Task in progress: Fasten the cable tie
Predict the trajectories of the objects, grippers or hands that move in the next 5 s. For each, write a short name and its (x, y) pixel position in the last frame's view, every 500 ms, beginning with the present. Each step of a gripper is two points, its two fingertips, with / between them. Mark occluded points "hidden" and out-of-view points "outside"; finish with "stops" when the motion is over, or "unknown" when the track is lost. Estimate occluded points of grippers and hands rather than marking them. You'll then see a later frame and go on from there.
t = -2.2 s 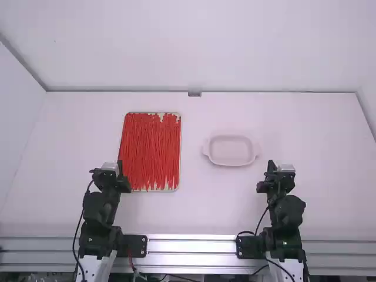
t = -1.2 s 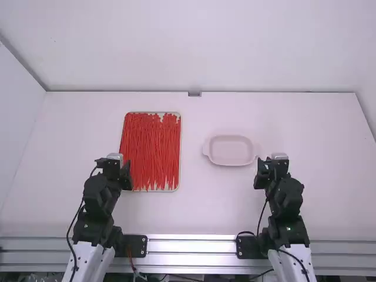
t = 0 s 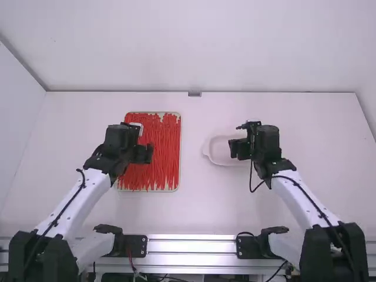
robot's left gripper: (131, 146)/(153, 149) (132, 141)/(155, 144) (134, 135)/(157, 138) (143, 122)/(165, 124) (147, 128)/(167, 129) (150, 129)/(166, 129) (151, 131)/(162, 131) (152, 131)/(160, 131) (151, 134)/(159, 134) (152, 134)/(157, 134) (152, 135)/(155, 135)

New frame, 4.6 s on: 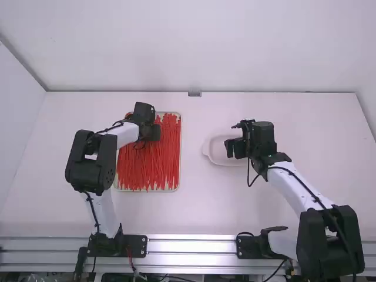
red cable tie: (147, 150) (147, 150) (147, 150) (147, 150) (146, 147) (143, 143) (141, 142) (138, 141) (153, 142) (167, 138) (177, 141)
robot's left gripper: (152, 134)/(157, 134) (152, 135)/(155, 135) (154, 134)/(154, 134) (153, 135)/(153, 135) (152, 128)/(152, 128) (148, 119)/(148, 119) (141, 108)/(141, 108) (143, 119)/(143, 119) (157, 124)/(157, 124) (171, 116)/(171, 116) (181, 125)/(181, 125)
robot's right gripper: (225, 143)/(247, 138) (225, 143)/(247, 138) (225, 143)/(247, 138) (225, 143)/(247, 138) (225, 143)/(247, 138) (225, 143)/(247, 138) (225, 142)/(247, 137) (220, 141)/(241, 135) (205, 148)/(219, 134) (201, 155)/(206, 134) (202, 157)/(202, 131)

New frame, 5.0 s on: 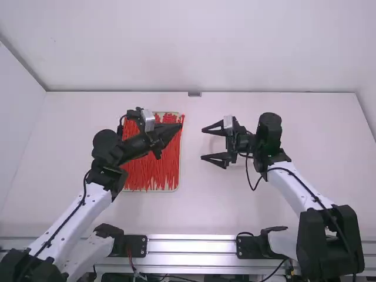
red cable tie: (177, 141) (184, 143) (184, 142) (184, 143) (191, 142) (188, 146) (189, 145) (188, 144) stops
robot's left gripper: (181, 125)/(181, 125) (186, 127)/(186, 127) (185, 124)/(185, 124) (185, 124)/(185, 124) (177, 118)/(183, 134) (185, 111)/(185, 127) (188, 118)/(187, 127) (188, 120)/(187, 128) (188, 124)/(187, 125) stops
robot's right gripper: (202, 157)/(202, 131) (197, 159)/(196, 133) (184, 159)/(182, 143) (182, 150)/(182, 150) (188, 148)/(188, 148) (186, 151)/(186, 151) (187, 148)/(187, 148) (187, 149)/(187, 149) (182, 150)/(182, 150) stops

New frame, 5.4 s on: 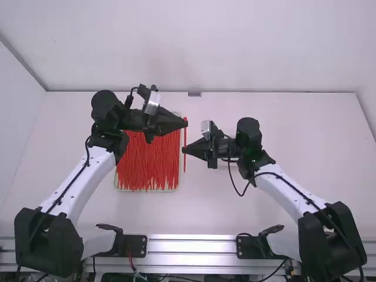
red cable tie: (185, 145) (184, 143) (183, 139) (180, 133) (178, 128) (177, 127) (184, 133) (192, 138) (194, 136) stops
robot's left gripper: (188, 123)/(187, 124) (188, 123)/(188, 123) (183, 114)/(183, 114) (181, 110)/(181, 110) (171, 101)/(171, 101) (175, 89)/(175, 89) (182, 97)/(182, 97) (193, 99)/(193, 99) (192, 98)/(192, 98) stops
robot's right gripper: (183, 150)/(183, 150) (183, 158)/(183, 141) (182, 160)/(185, 135) (184, 150)/(191, 126) (188, 146)/(195, 121) (193, 169)/(189, 137) (197, 170)/(193, 144) (196, 167)/(194, 148) (195, 169)/(194, 154) (194, 166)/(193, 159) (194, 165)/(193, 161)

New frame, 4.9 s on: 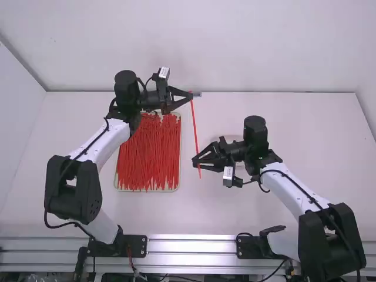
red cable tie: (196, 135) (195, 135) (195, 134) (195, 132) (192, 130) (190, 126) (191, 123) (192, 122) (193, 117) (193, 115) (190, 117)
robot's left gripper: (192, 96)/(192, 96) (192, 96)/(192, 96) (194, 98)/(194, 98) (195, 98)/(195, 98) (195, 98)/(195, 98) (195, 99)/(195, 99) (195, 99)/(195, 99) (195, 99)/(195, 99) (195, 94)/(195, 94) (194, 94)/(194, 94) (194, 103)/(194, 103)
robot's right gripper: (194, 165)/(193, 161) (194, 163)/(194, 162) (194, 162)/(194, 162) (193, 158)/(193, 158) (188, 156)/(188, 156) (184, 151)/(184, 151) (185, 147)/(185, 147) (185, 143)/(185, 143) (193, 125)/(193, 125) (189, 125)/(189, 125) (186, 124)/(186, 124)

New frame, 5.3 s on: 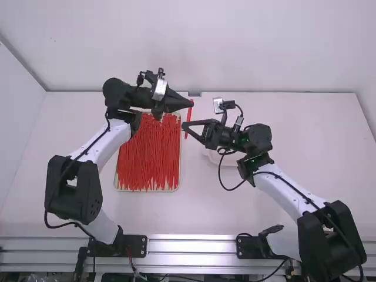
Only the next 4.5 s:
robot's left gripper: (193, 104)/(193, 104) (192, 104)/(192, 104) (192, 105)/(192, 105) (192, 107)/(192, 107) (192, 107)/(192, 107) (192, 110)/(192, 110) (195, 112)/(195, 112) (194, 115)/(194, 115) stops
robot's right gripper: (183, 125)/(183, 125) (184, 123)/(184, 123) (184, 122)/(184, 122) (185, 121)/(185, 121) (185, 119)/(185, 119) (186, 118)/(186, 118) (189, 115)/(189, 115) (188, 118)/(188, 118) (190, 117)/(190, 117) (192, 116)/(192, 116)

